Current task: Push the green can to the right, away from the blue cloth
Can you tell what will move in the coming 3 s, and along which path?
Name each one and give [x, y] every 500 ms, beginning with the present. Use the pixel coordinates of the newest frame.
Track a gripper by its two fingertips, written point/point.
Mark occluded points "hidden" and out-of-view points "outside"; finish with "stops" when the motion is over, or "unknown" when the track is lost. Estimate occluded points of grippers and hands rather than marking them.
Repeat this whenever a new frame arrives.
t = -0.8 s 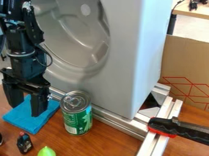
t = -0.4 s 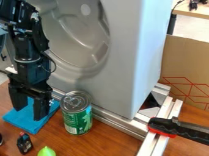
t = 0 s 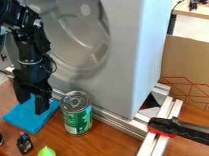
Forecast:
green tin can: [77, 113] [77, 113] [77, 113] [77, 113] [92, 121] [102, 128] [107, 132]
black robot gripper: [40, 113]/[24, 102] [40, 109]/[26, 99] [41, 105]/[28, 95] [55, 105]/[44, 95] [75, 112]/[66, 103] [86, 116]/[77, 108] [81, 120]/[67, 107]

